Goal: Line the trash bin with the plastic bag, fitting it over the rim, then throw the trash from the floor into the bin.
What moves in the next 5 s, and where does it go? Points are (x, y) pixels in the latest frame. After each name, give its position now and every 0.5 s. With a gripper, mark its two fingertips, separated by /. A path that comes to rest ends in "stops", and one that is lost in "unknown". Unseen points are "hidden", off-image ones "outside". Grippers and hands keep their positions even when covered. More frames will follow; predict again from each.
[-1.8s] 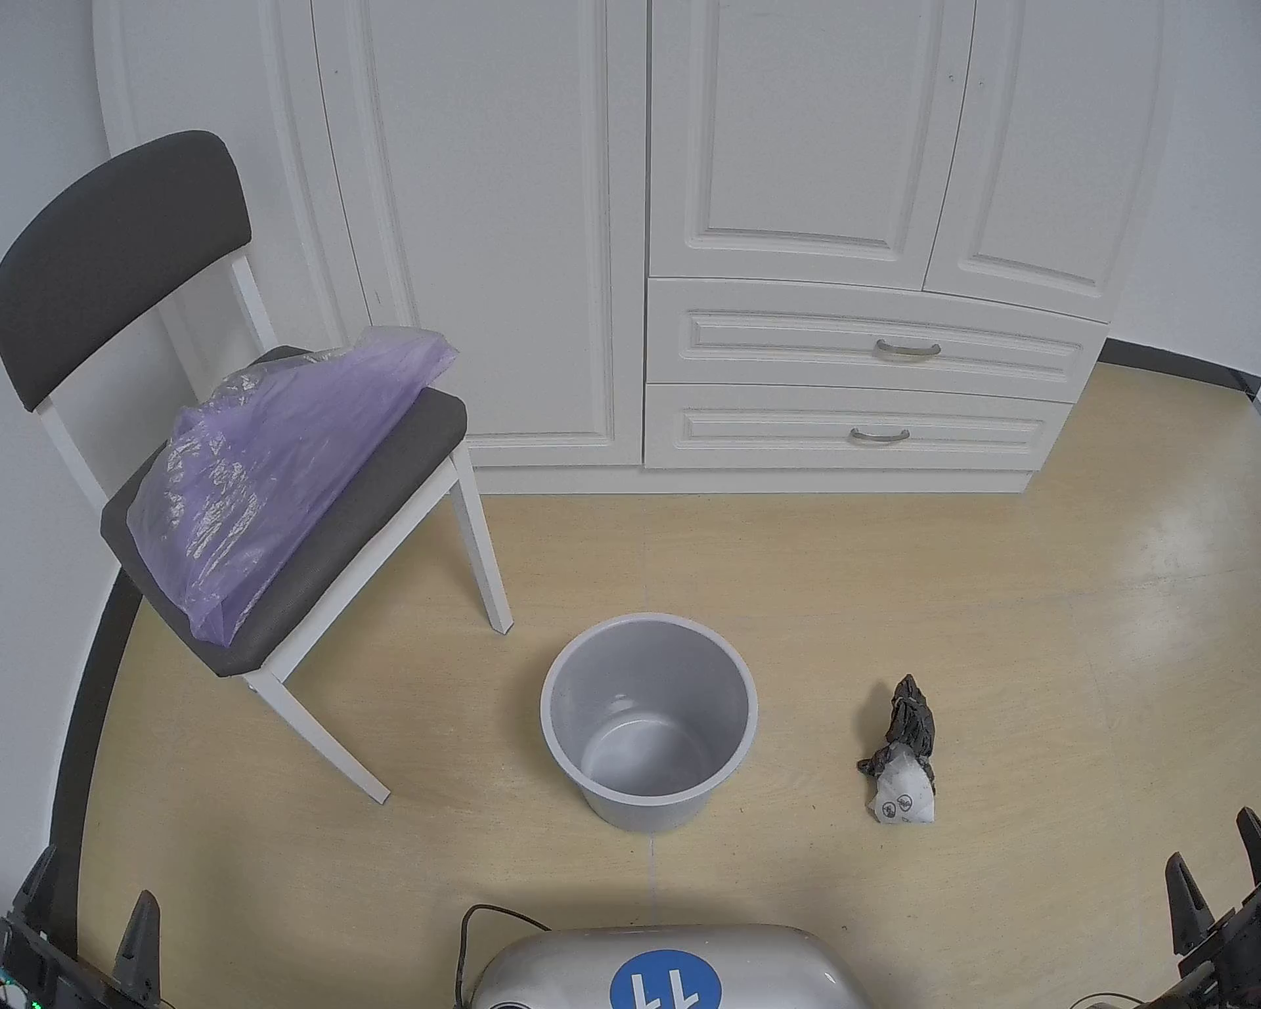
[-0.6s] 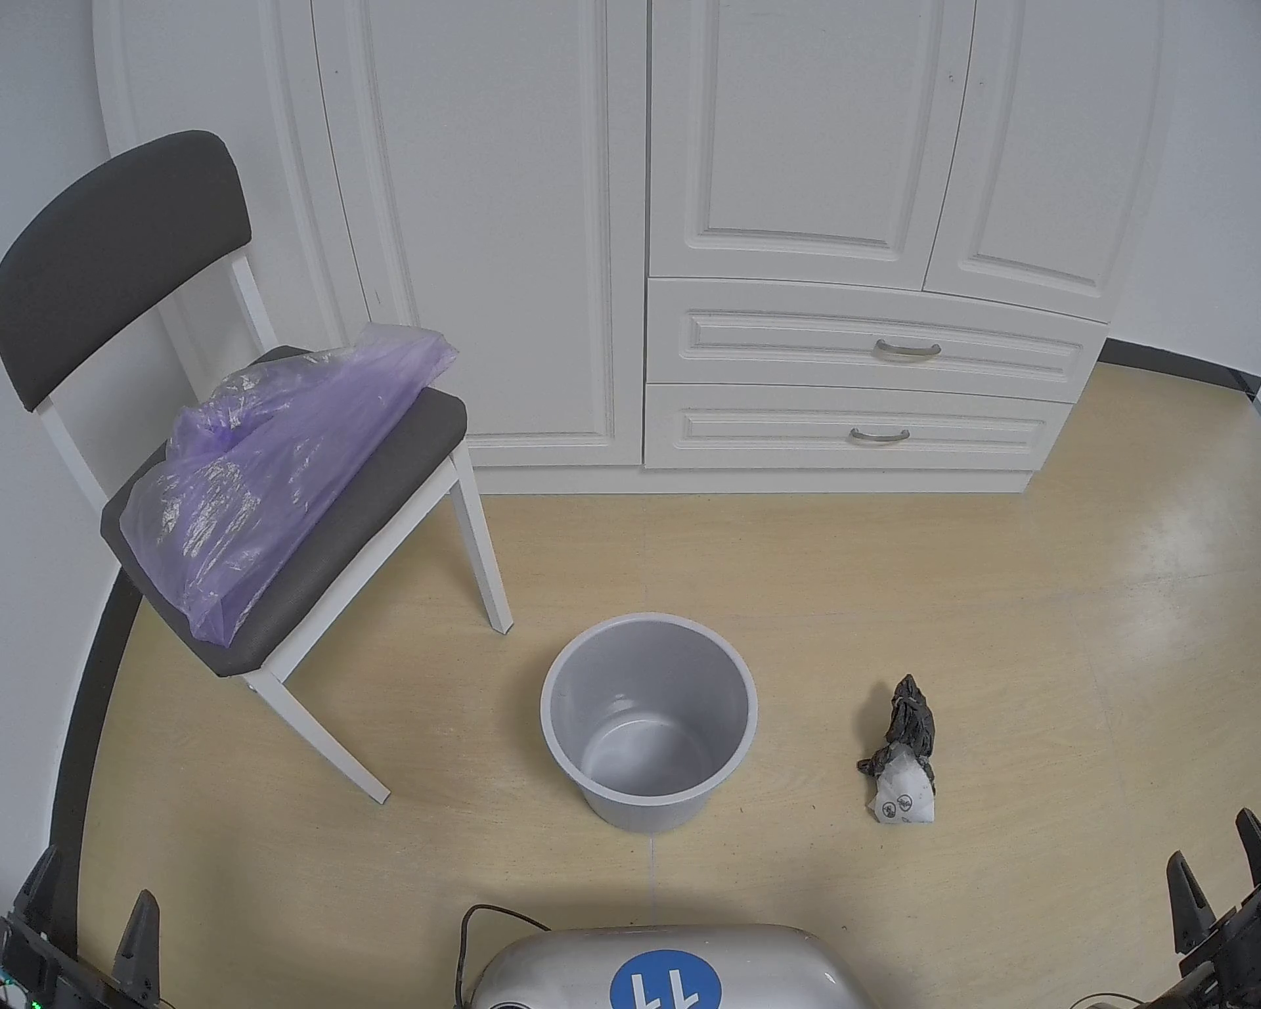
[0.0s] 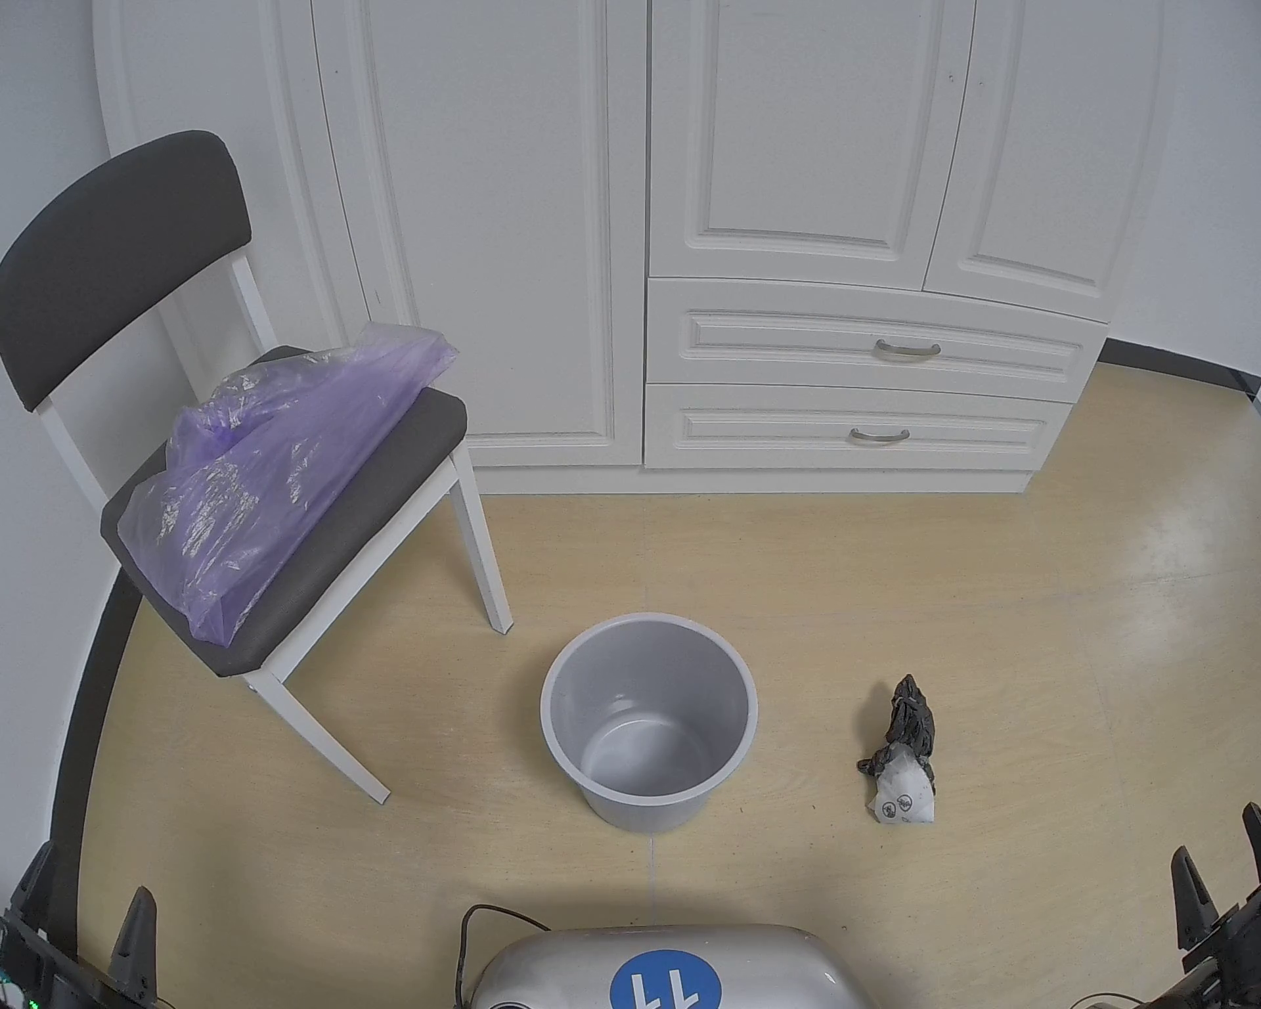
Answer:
translucent purple plastic bag: (270, 471) (270, 471) (270, 471) (270, 471) (270, 471) (270, 471) (270, 471) (269, 470) (264, 468) (262, 465) (314, 438)
robot's left gripper: (57, 849)/(145, 893) outside/(36, 810) (23, 630)/(114, 651) (146, 628)/(242, 648) (146, 607)/(234, 617) (139, 609)/(226, 612) (132, 606)/(220, 609) (118, 590)/(206, 586) (105, 598)/(190, 582) (158, 578)/(163, 577) (265, 479)/(271, 478)
robot's right gripper: (1178, 854)/(1244, 812) (1236, 815)/outside outside (1225, 580)/outside (1205, 577)/outside (1200, 585)/(1259, 586) (1201, 584)/(1260, 585) (1204, 580)/outside (1201, 579)/(1255, 577) (1176, 594)/(1229, 586) (1124, 553)/(1176, 540)

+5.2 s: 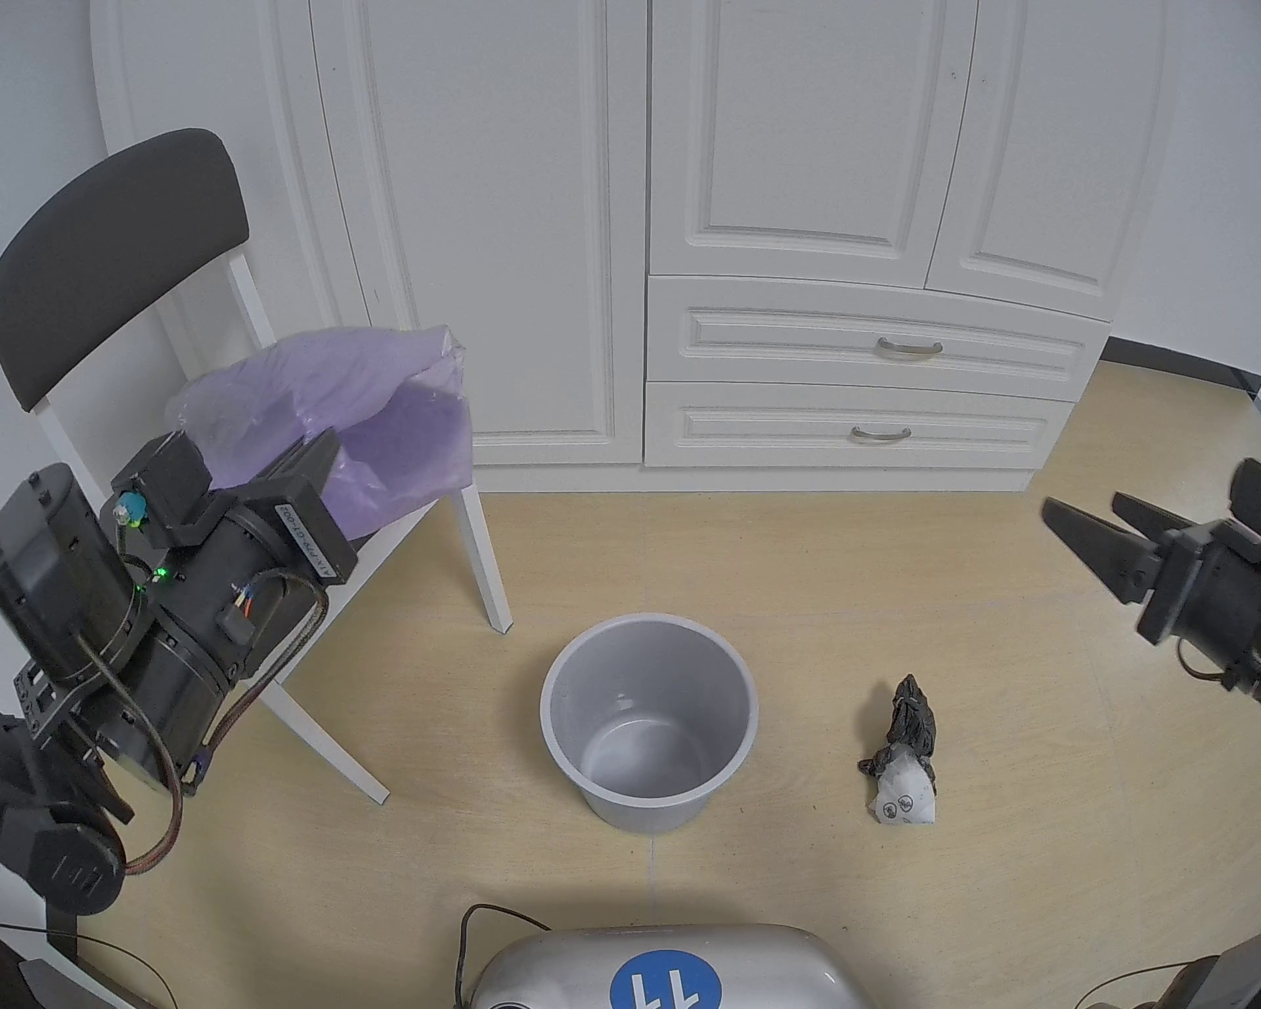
translucent purple plastic bag: (335, 428) (355, 485) (449, 621) (473, 631) (424, 636) (374, 635) (332, 642) (324, 672) (339, 694) (394, 690) (573, 656)
robot's left gripper: (328, 436)/(334, 434) (307, 438)/(312, 438) (261, 638)/(259, 645) (215, 577)/(210, 582) (201, 545)/(197, 550) (163, 518)/(156, 523) (64, 511)/(54, 517) (47, 560)/(37, 569) (57, 572)/(47, 581) (98, 593)/(89, 602) (340, 590)/(342, 592)
robot's right gripper: (1046, 509)/(1112, 503) (905, 551)/(989, 544) (854, 619)/(943, 606) (787, 740)/(877, 705) (709, 794)/(800, 758) (658, 737)/(747, 716) (665, 806)/(740, 784) (656, 815)/(730, 791) (649, 839)/(724, 809) (707, 800)/(711, 798) (787, 686)/(791, 685)

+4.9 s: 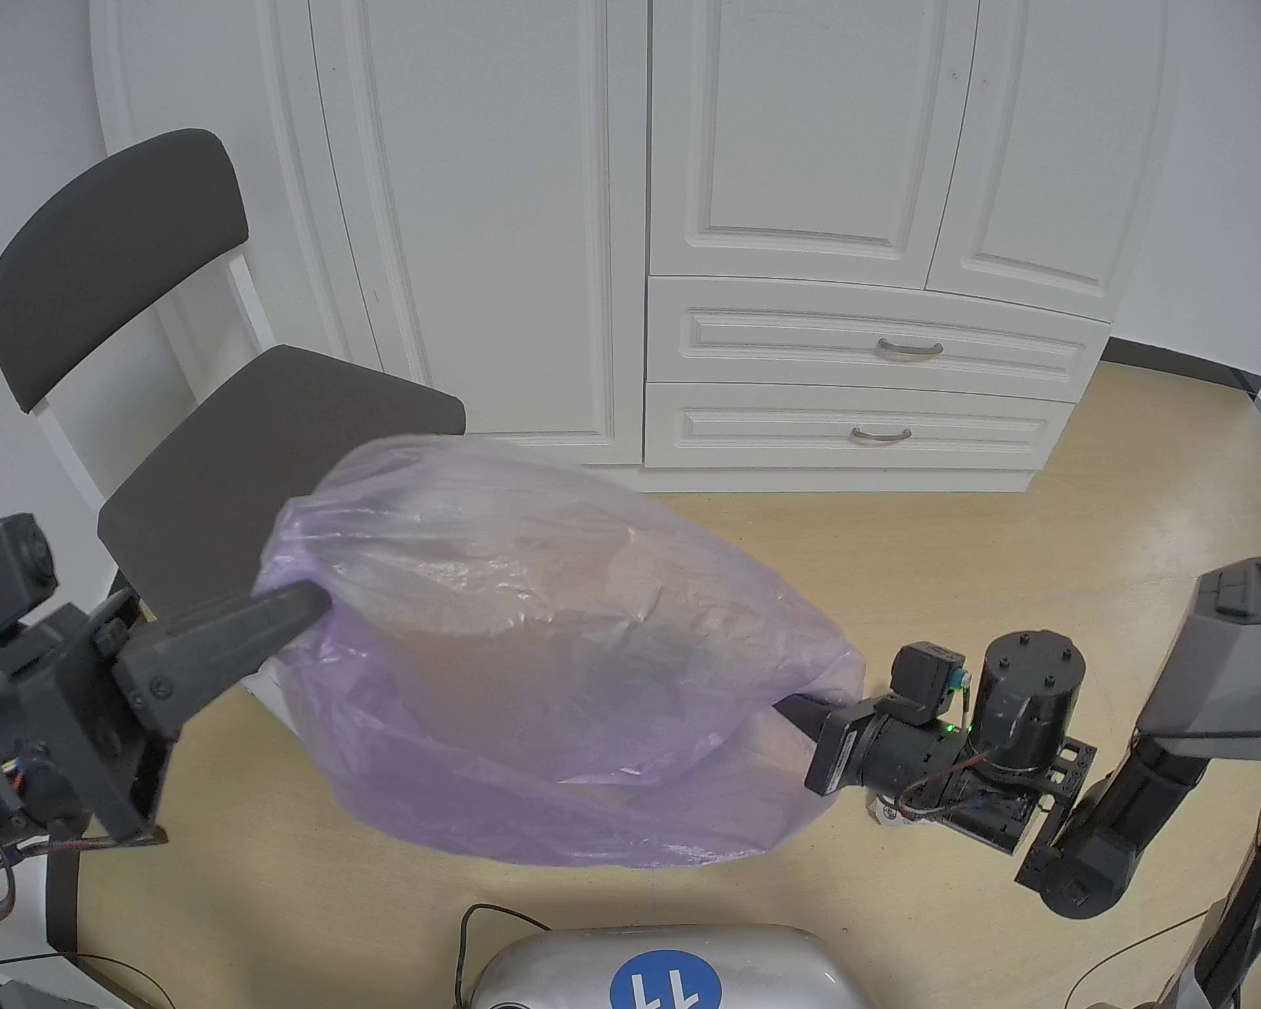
translucent purple plastic bag: (552, 660) (660, 638) (729, 621) (692, 670) (672, 703) (678, 710) (675, 719) (667, 728) (659, 739) (655, 757) (654, 759)
robot's left gripper: (313, 589)/(313, 592) (410, 641)/(414, 642) (461, 666)/(466, 665) (467, 666)/(472, 665) (516, 598)/(520, 596) (596, 633)/(599, 631) (585, 607)/(588, 605) (561, 616)/(565, 614) (505, 714)/(509, 714) (451, 717)/(455, 718) (464, 735)/(468, 735)
robot's right gripper: (771, 694)/(775, 693) (856, 647)/(862, 647) (921, 557)/(926, 558) (857, 647)/(862, 647) (769, 663)/(775, 664) (773, 686)/(778, 687) (742, 629)/(746, 632) (764, 709)/(768, 711) (831, 741)/(836, 741) (859, 792)/(863, 791) (842, 801)/(847, 800)

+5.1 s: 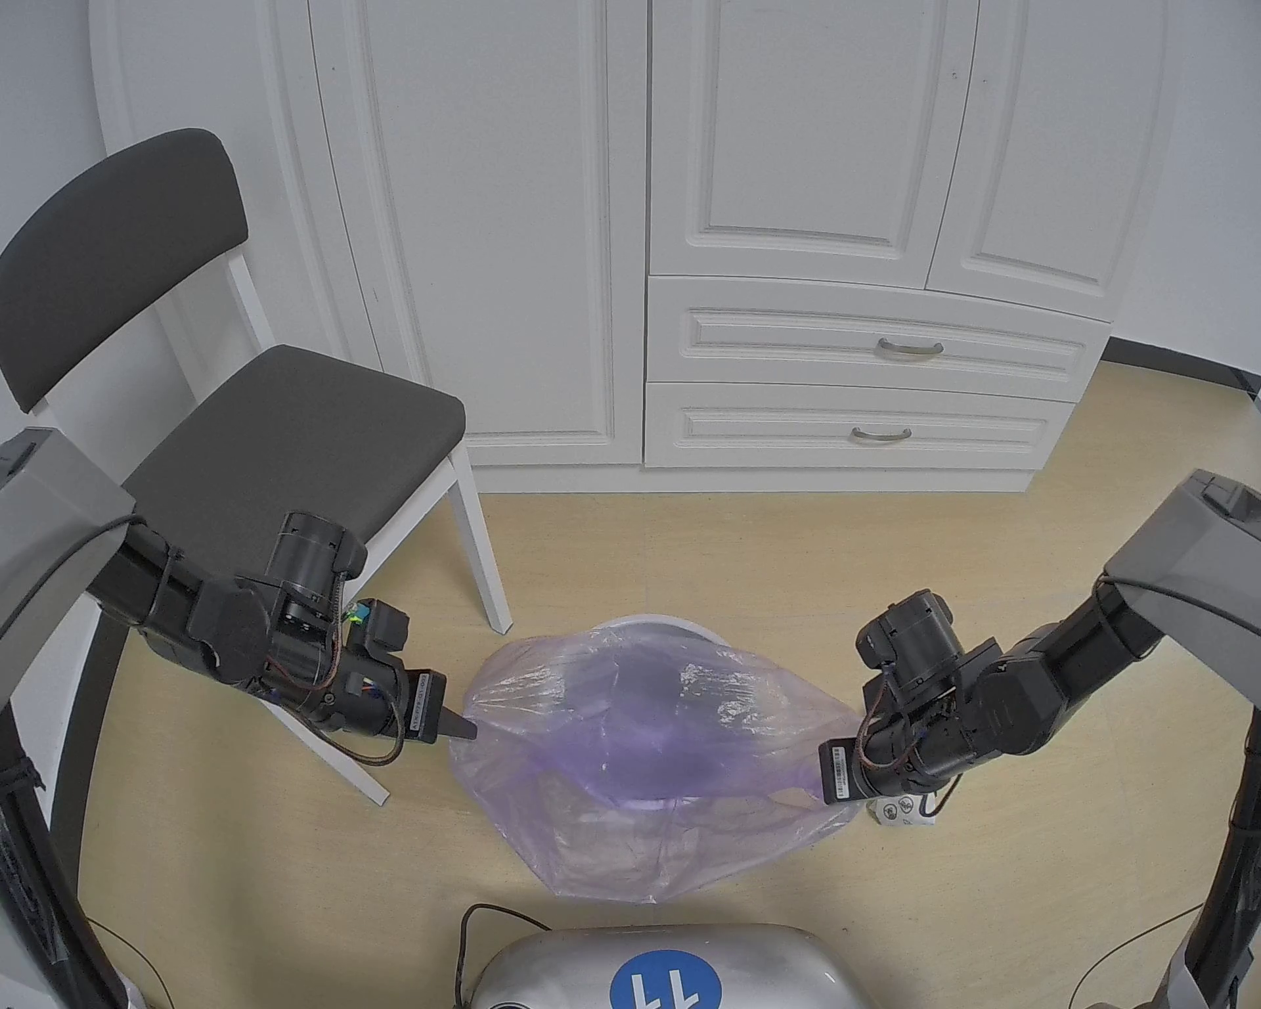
translucent purple plastic bag: (654, 759) (652, 725) (658, 735) (666, 764) (666, 749) (666, 734) (666, 737) (667, 757) (668, 762) (665, 766) (660, 734)
robot's left gripper: (470, 731)/(474, 731) (495, 667)/(499, 665) (476, 715)/(480, 714) (478, 756)/(482, 757) (495, 675)/(499, 674) (485, 667)/(489, 666) (466, 706)/(471, 705) (424, 709)/(428, 709) (429, 721)/(433, 721) (452, 733)/(457, 733) (492, 689)/(496, 688)
robot's right gripper: (831, 789)/(835, 789) (786, 723)/(791, 724) (844, 753)/(849, 752) (852, 784)/(856, 783) (835, 708)/(839, 708) (852, 702)/(856, 703) (872, 776)/(876, 776) (900, 751)/(904, 751) (902, 759)/(907, 758) (881, 752)/(885, 751) (843, 697)/(847, 697)

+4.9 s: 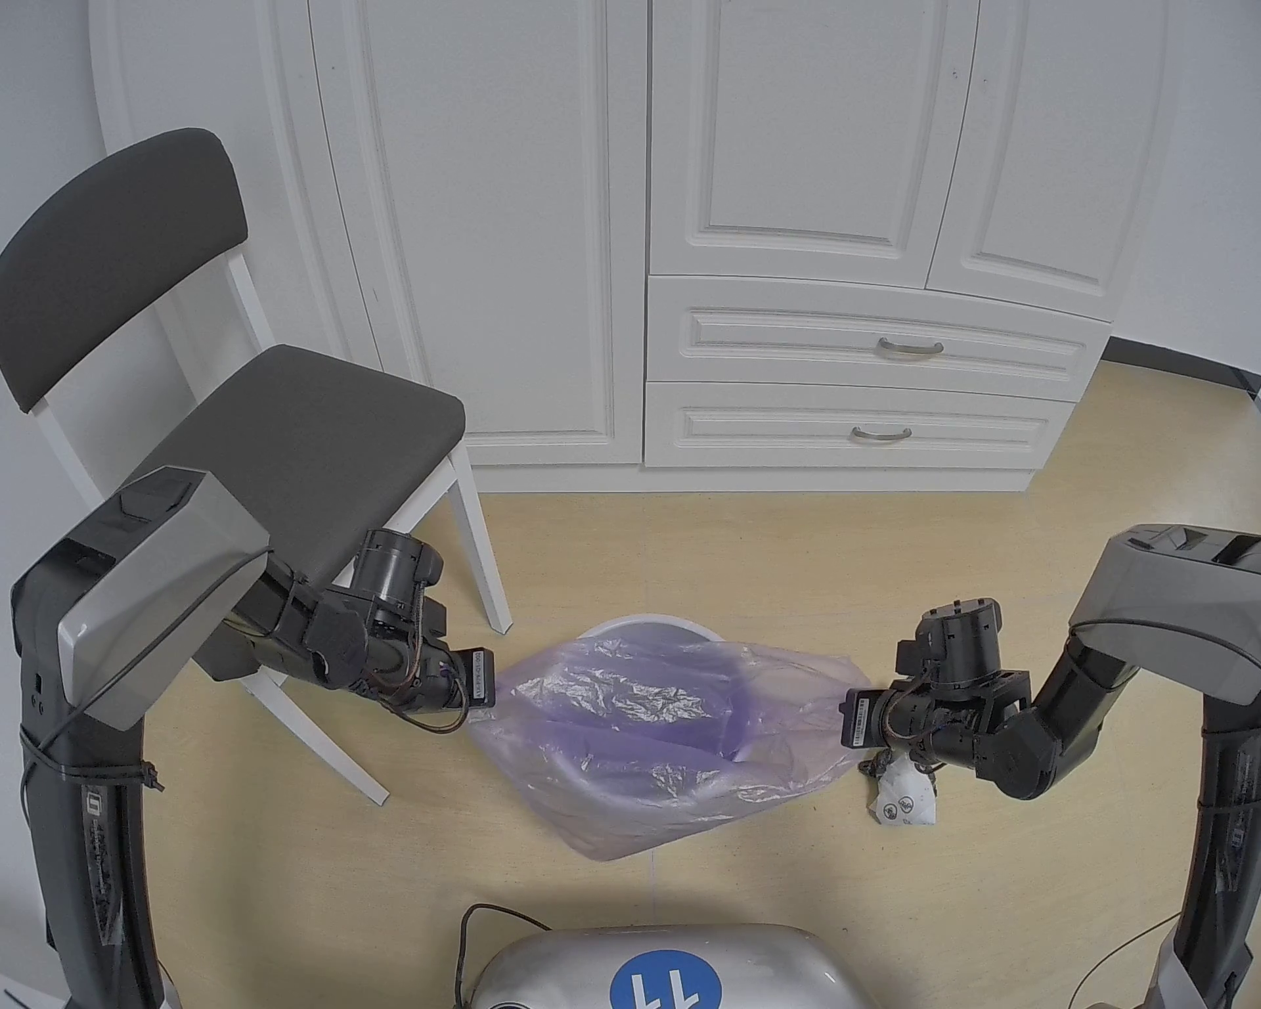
robot's left gripper: (487, 698)/(491, 697) (483, 652)/(488, 651) (493, 689)/(497, 688) (498, 695)/(502, 694) (490, 673)/(495, 672) (486, 679)/(490, 678) (462, 679)/(466, 678) (481, 664)/(486, 663) (504, 627)/(509, 625) (508, 607)/(512, 605) (508, 603)/(512, 601)
robot's right gripper: (844, 708)/(848, 708) (857, 701)/(861, 701) (848, 749)/(852, 749) (811, 781)/(853, 773) (823, 809)/(889, 775) (837, 786)/(883, 754) (856, 822)/(884, 803) (858, 775)/(905, 758) (757, 740)/(836, 709) (638, 723)/(727, 674) (626, 741)/(705, 694)

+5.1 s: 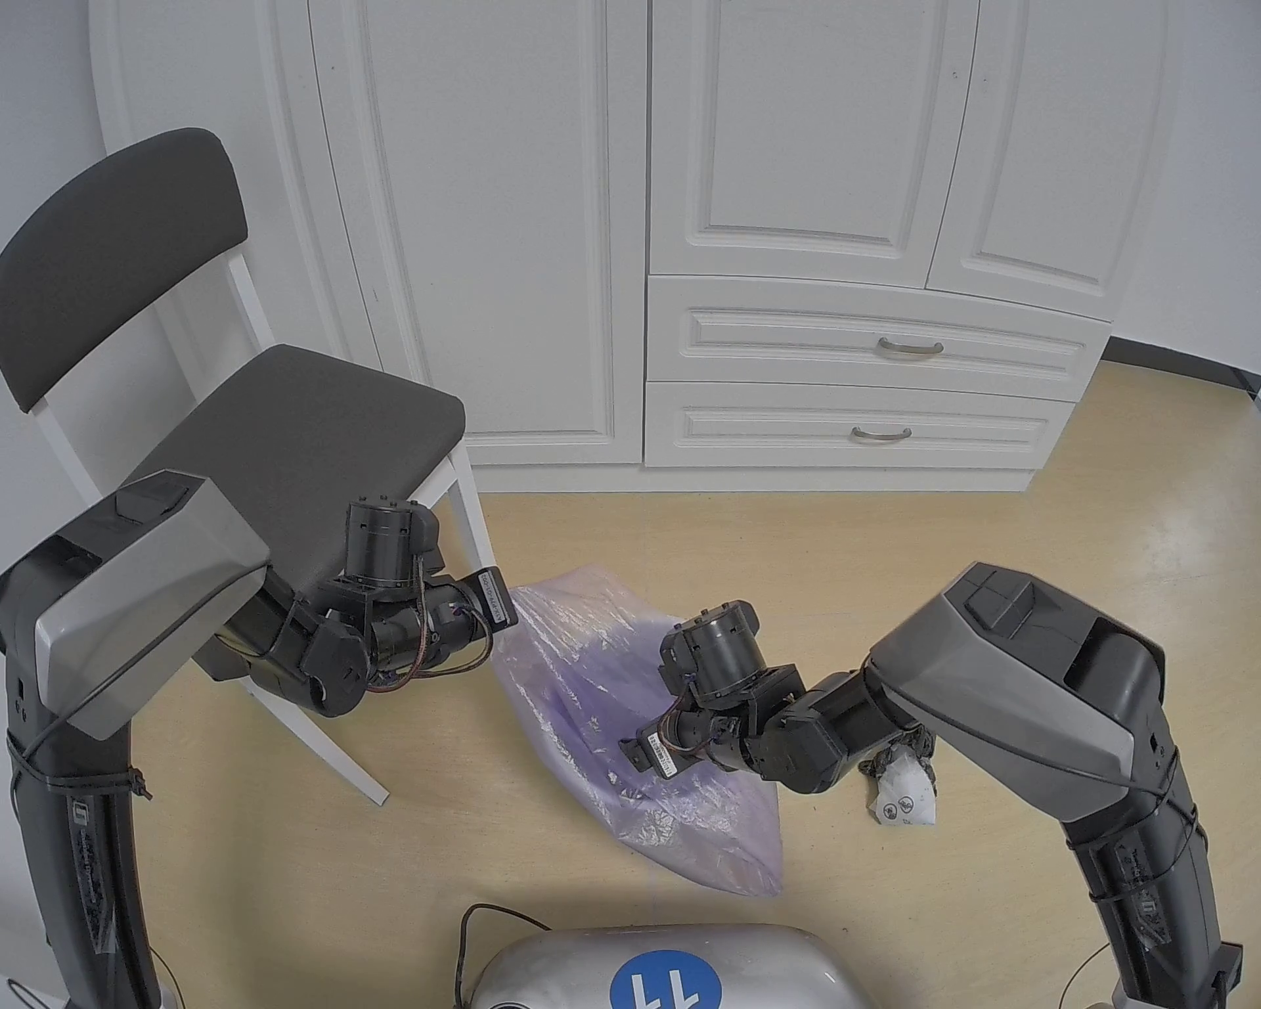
translucent purple plastic bag: (644, 733) (642, 713) (653, 702) (658, 695) (663, 696) (656, 717) (658, 723) (660, 723) (658, 719) stops
robot's left gripper: (508, 602)/(512, 600) (509, 603)/(513, 601) (498, 637)/(537, 622) (474, 655)/(551, 639) (475, 654)/(554, 640) (476, 655)/(555, 641) (485, 658)/(565, 647) (486, 668)/(566, 677) (473, 655)/(547, 671) (462, 634)/(536, 647) (472, 601)/(547, 605)
robot's right gripper: (627, 743)/(705, 697) (694, 666)/(698, 664) (716, 599)/(720, 598) (721, 572)/(726, 571) (712, 561)/(750, 549) (688, 619)/(773, 594) (725, 588)/(812, 592) (767, 665)/(846, 667) (764, 672)/(839, 679) (768, 629)/(835, 652) (772, 629)/(838, 652)

